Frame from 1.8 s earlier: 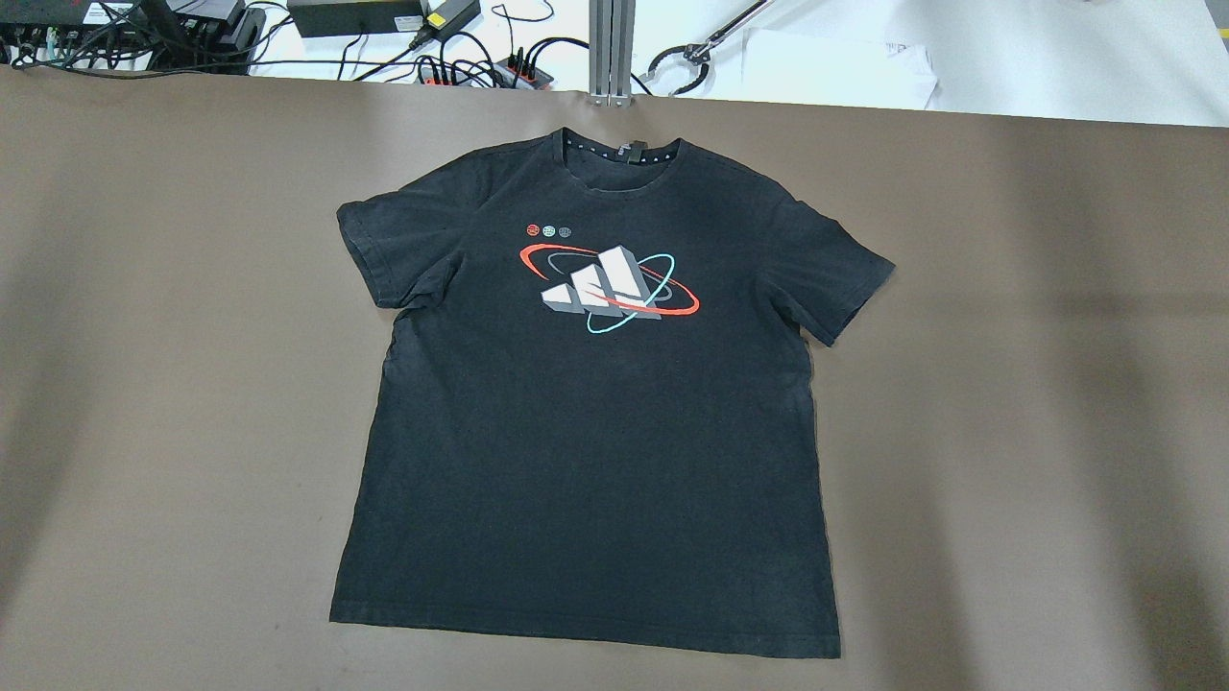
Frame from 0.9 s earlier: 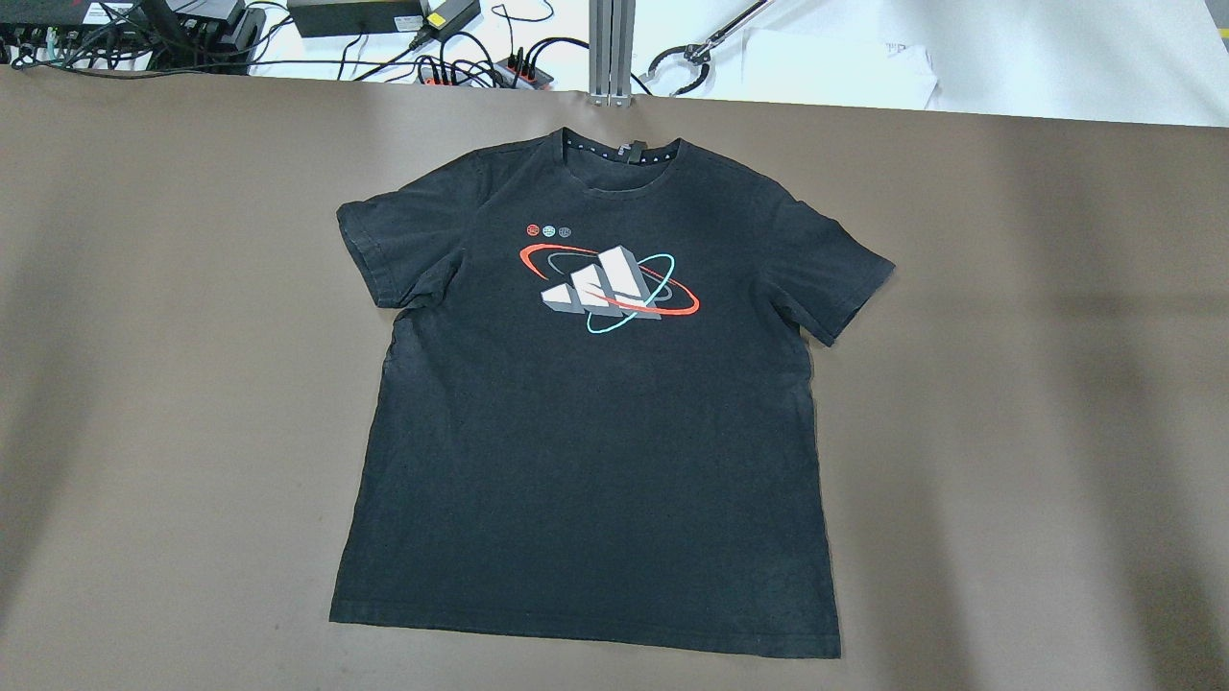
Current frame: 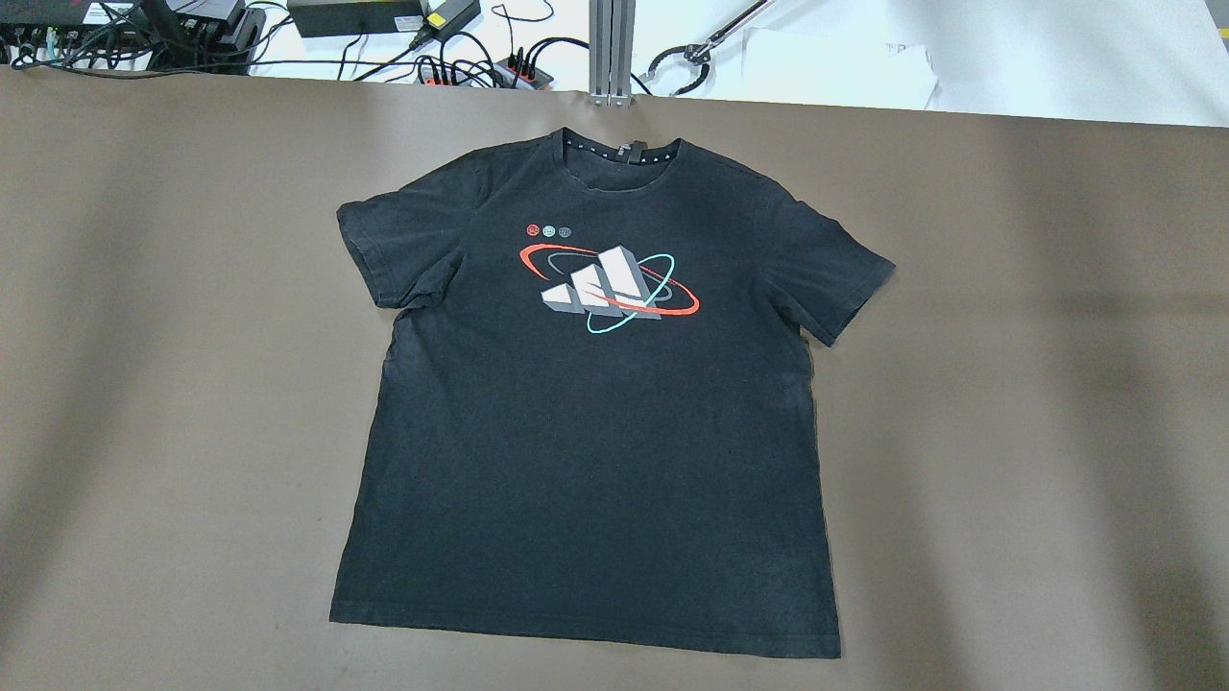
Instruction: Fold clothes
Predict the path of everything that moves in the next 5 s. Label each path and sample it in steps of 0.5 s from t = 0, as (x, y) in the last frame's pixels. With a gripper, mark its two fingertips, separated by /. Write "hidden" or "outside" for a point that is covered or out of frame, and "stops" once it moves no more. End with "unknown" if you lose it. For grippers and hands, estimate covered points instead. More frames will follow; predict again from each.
robot's left gripper: outside outside (87, 103)/(154, 149) (262, 145)/(314, 182) (322, 190)/(372, 219) (333, 210)/(369, 229) (335, 208)/(360, 221) (344, 213)/(349, 215) (345, 210)/(346, 211) (371, 191)/(371, 192) (453, 187)/(453, 187)
robot's right gripper: outside outside outside (1080, 263)/(1153, 241) (1011, 284)/(1078, 267) (1002, 289)/(1068, 272) stops

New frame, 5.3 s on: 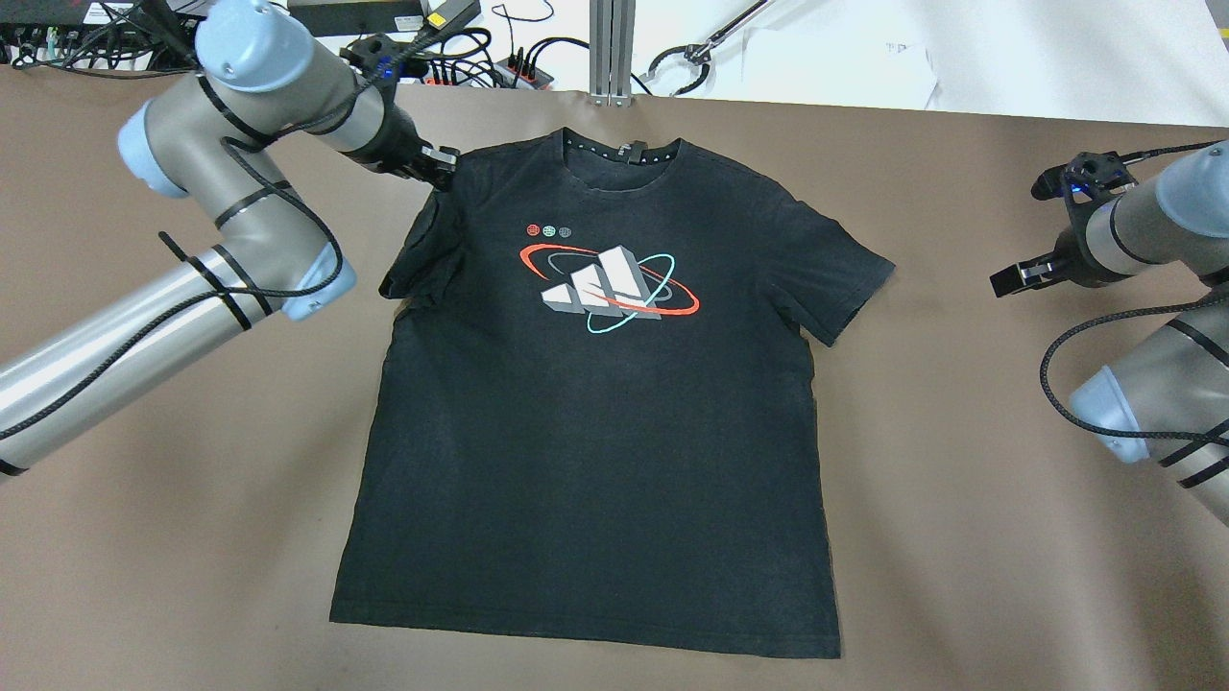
robot's left gripper: (537, 221)/(537, 221) (579, 266)/(580, 266) (573, 260)/(611, 264) (562, 261)/(626, 268) (561, 263)/(625, 270) (560, 267)/(623, 275) (561, 272)/(624, 280) (560, 274)/(624, 282) (558, 270)/(621, 278) (526, 243)/(587, 254) (490, 222)/(550, 235)
robot's right gripper: (1001, 289)/(1068, 272) (1002, 290)/(1068, 273) (983, 276)/(1049, 263) (917, 233)/(977, 238) (864, 254)/(919, 260) (871, 264)/(894, 266) (878, 269)/(901, 271) (885, 267)/(887, 267) (872, 246)/(872, 247) (797, 187)/(798, 187) (694, 210)/(694, 210)

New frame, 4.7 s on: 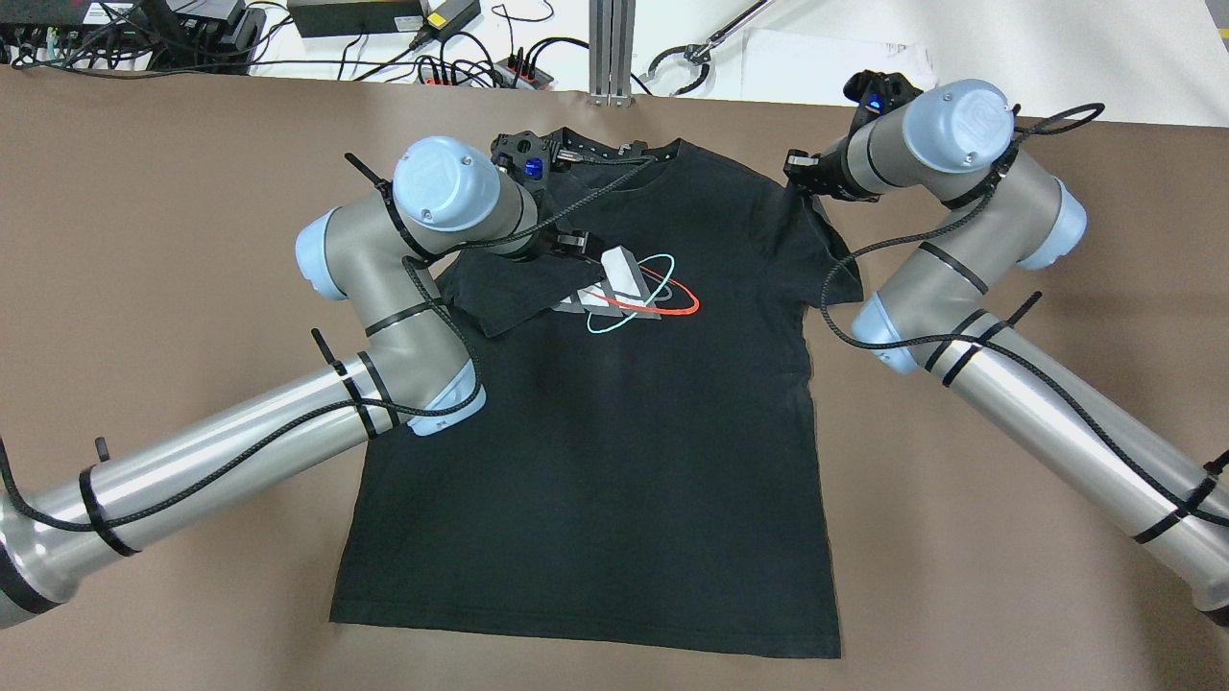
robot's left gripper: (501, 229)/(561, 242) (488, 219)/(547, 233) (485, 217)/(545, 231) (483, 210)/(542, 223) (485, 215)/(547, 217) (473, 280)/(535, 271) (461, 400)/(524, 391) (421, 520)/(486, 508) (352, 593)/(416, 583) (308, 620)/(371, 612) (328, 624)/(369, 620)
robot's right gripper: (745, 187)/(745, 187) (669, 228)/(670, 229) (642, 226)/(642, 226) (630, 226)/(656, 236) (666, 284)/(728, 300) (725, 358)/(794, 375) (741, 418)/(811, 438) (752, 500)/(819, 528) (792, 569)/(853, 599) (801, 575)/(861, 605) (801, 575)/(861, 605)

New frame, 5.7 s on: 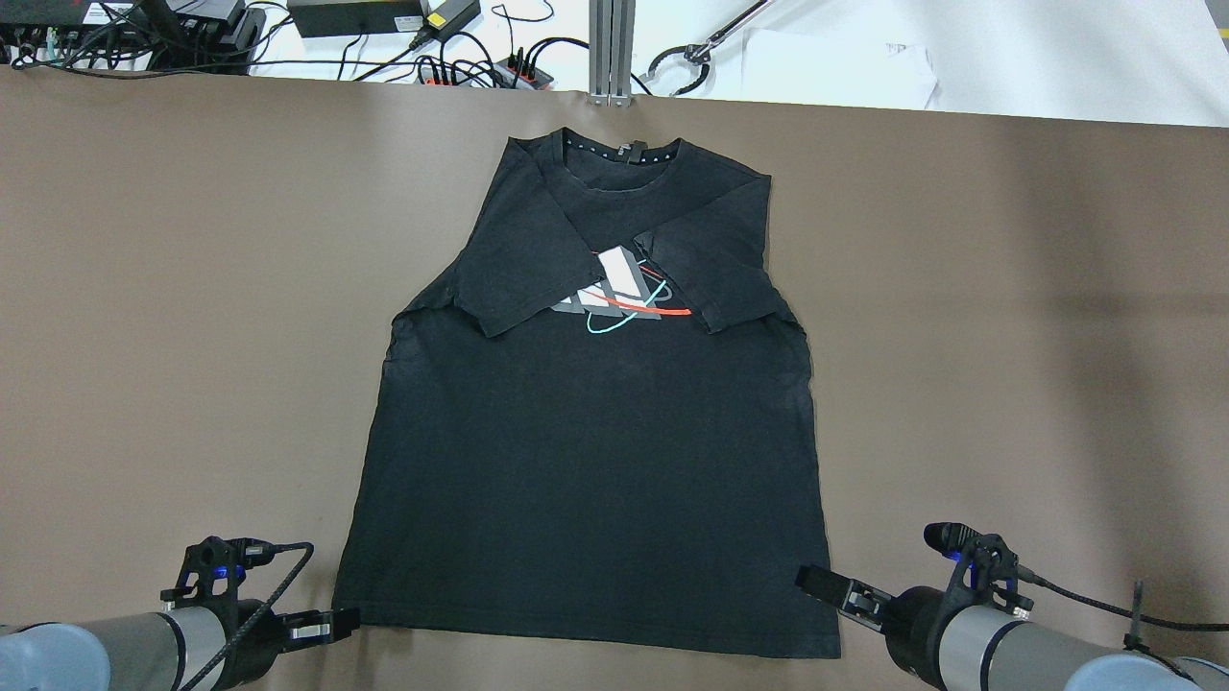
dark printed T-shirt: (601, 411) (601, 411) (601, 411) (601, 411) (601, 411) (601, 411) (601, 411) (601, 411) (601, 411) (606, 398) (612, 384)
robot's left gripper: (334, 618)/(361, 615) (346, 615)/(353, 614) (351, 614)/(353, 614) (353, 614)/(354, 614) (353, 614)/(355, 614) (353, 614)/(355, 614) (354, 614)/(356, 614) (354, 614)/(356, 614) (355, 614)/(357, 613) (360, 585)/(362, 585) (364, 471)/(366, 471)
robot's right gripper: (801, 575)/(861, 605) (802, 575)/(861, 605) (826, 586)/(886, 615) (830, 619)/(880, 641) (816, 640)/(856, 656) (817, 644)/(847, 655) (815, 645)/(840, 654) (817, 644)/(837, 651) (827, 643)/(834, 646) (824, 630)/(825, 630) (843, 554)/(845, 554)

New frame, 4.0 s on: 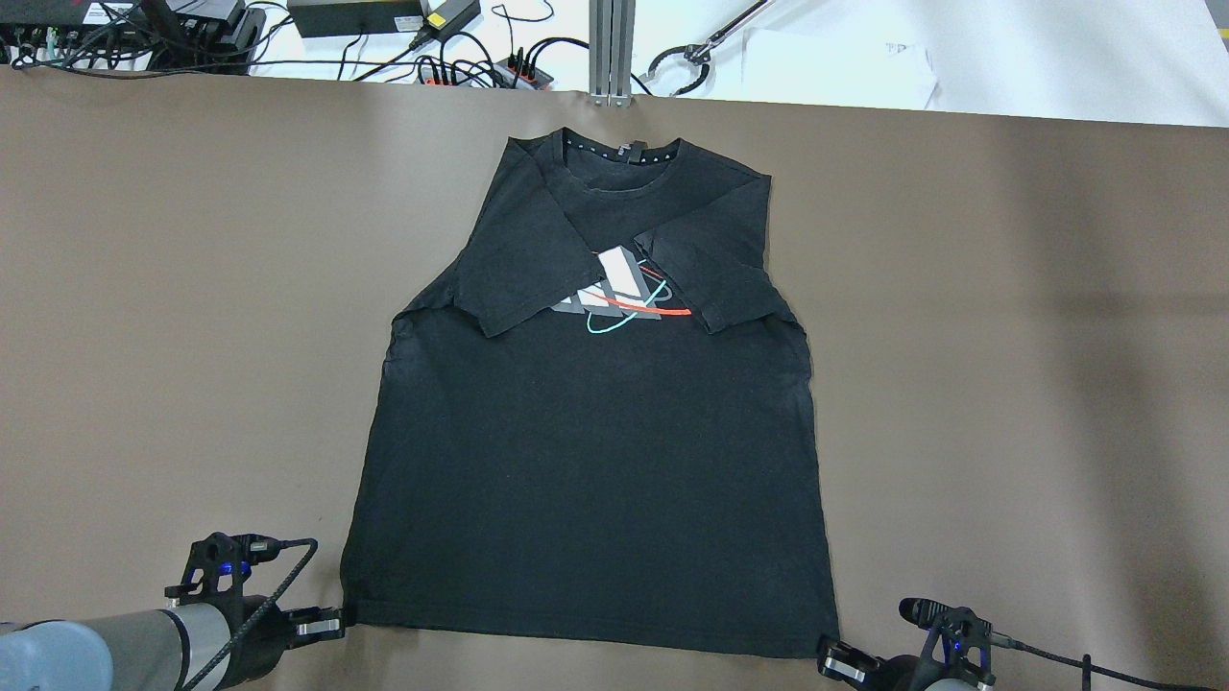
dark printed T-shirt: (601, 411) (606, 397) (612, 384) (616, 384) (622, 429) (628, 531) (632, 521) (644, 494) (654, 446) (662, 431) (664, 426)
robot's left gripper: (356, 614)/(357, 613) (359, 582)/(361, 581) (365, 466)/(367, 465) (371, 439)/(373, 439) (350, 626)/(352, 626) (300, 687)/(303, 688) (373, 483)/(375, 484) (447, 326)/(449, 326) (494, 254)/(496, 253) (502, 240)/(504, 239) (510, 245)/(512, 245)
robot's right gripper: (828, 643)/(834, 645) (824, 627)/(825, 628) (844, 550)/(845, 550) (859, 549)/(860, 549) outside outside outside (915, 618)/(917, 618) (936, 496)/(938, 496) (937, 433)/(939, 434) (919, 422)/(920, 423)

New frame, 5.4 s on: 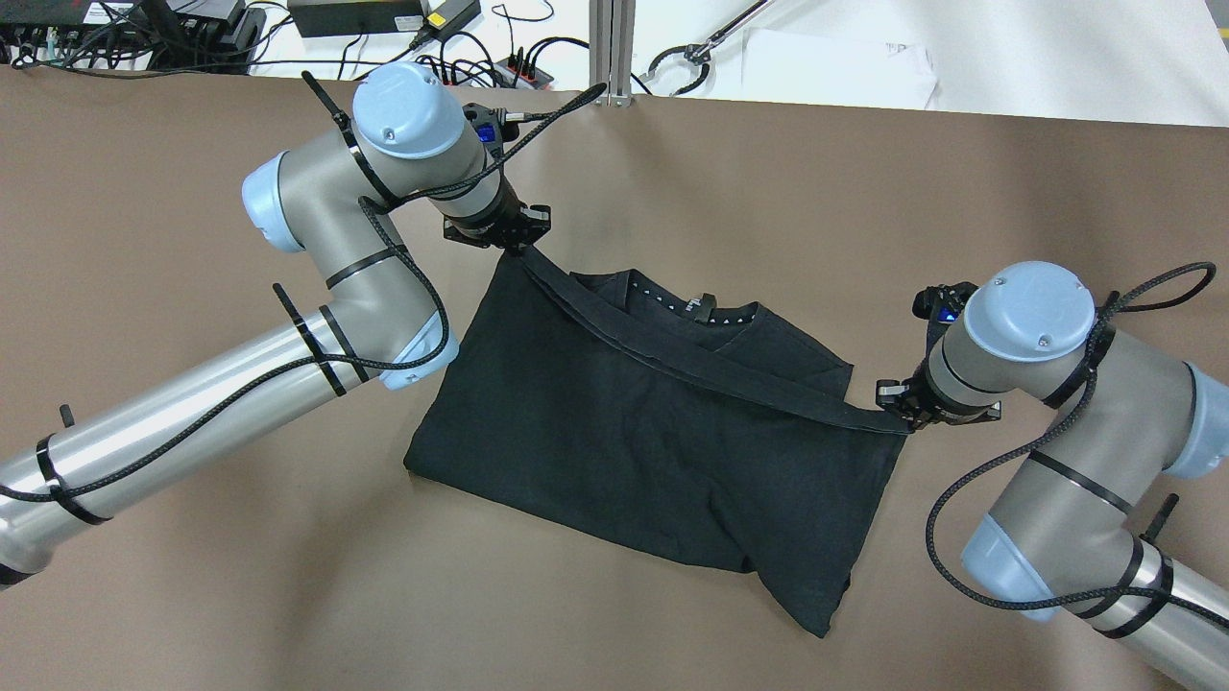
dark printed T-shirt: (664, 426) (664, 426) (664, 426) (664, 426) (664, 426) (664, 426) (654, 414) (642, 399) (619, 360) (597, 323) (601, 326)
robot's left gripper: (521, 256)/(523, 255) (501, 245)/(532, 245) (437, 281)/(497, 280) (411, 393)/(470, 397) (406, 444)/(465, 449) (430, 456)/(450, 459) (438, 447)/(440, 447) (425, 333)/(427, 333) (458, 190)/(461, 190) (496, 161)/(500, 161) (460, 120)/(507, 126)
robot's right gripper: (912, 423)/(913, 423) (880, 414)/(932, 421) (865, 407)/(938, 416) (865, 407)/(938, 417) (865, 407)/(938, 416) (864, 407)/(936, 416) (862, 406)/(935, 416) (861, 406)/(934, 416) (860, 406)/(933, 415) (857, 407)/(930, 416) (832, 411)/(902, 420)

